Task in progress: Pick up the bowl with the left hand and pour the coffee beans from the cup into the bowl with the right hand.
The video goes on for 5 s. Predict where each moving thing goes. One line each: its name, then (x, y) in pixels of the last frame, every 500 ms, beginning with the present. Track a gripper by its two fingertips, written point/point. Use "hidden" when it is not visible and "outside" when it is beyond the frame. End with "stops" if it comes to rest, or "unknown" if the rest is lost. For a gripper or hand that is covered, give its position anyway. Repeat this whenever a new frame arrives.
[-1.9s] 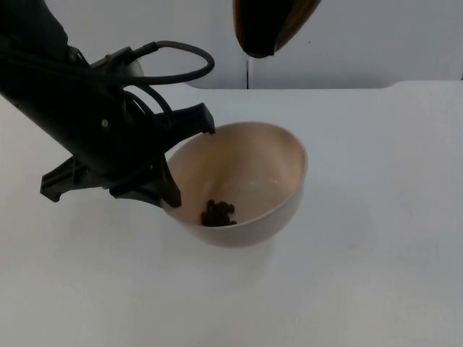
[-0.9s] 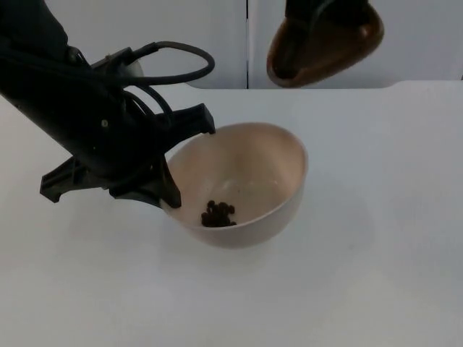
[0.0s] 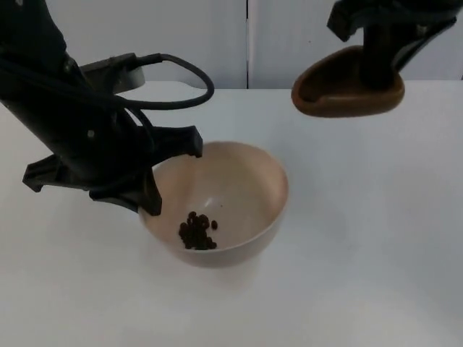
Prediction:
beige bowl: (213, 203) (210, 210) (206, 220) (203, 225) (199, 227) (197, 229) (197, 232) stops
brown wooden cup: (349, 83) (364, 156) (384, 197) (385, 221) (380, 238) (376, 249) stops
pile of coffee beans: (196, 233) (193, 238) (189, 247) (185, 250) (182, 252) (182, 255) (184, 259) stops
robot's left gripper: (153, 207)/(154, 207) (152, 202)/(152, 202) (149, 222)/(150, 222) (143, 224)/(144, 223) (141, 224)/(142, 224) (141, 224)/(141, 224) (117, 224)/(166, 223) (115, 195)/(167, 192) (80, 46)/(141, 35) outside outside
robot's right gripper: (375, 77)/(384, 73) (384, 156)/(393, 152) (415, 196)/(424, 193) (418, 199)/(428, 196) (407, 229)/(417, 226) (405, 244)/(414, 241) (396, 247)/(423, 241) (389, 223)/(437, 215) (453, 41)/outside outside outside

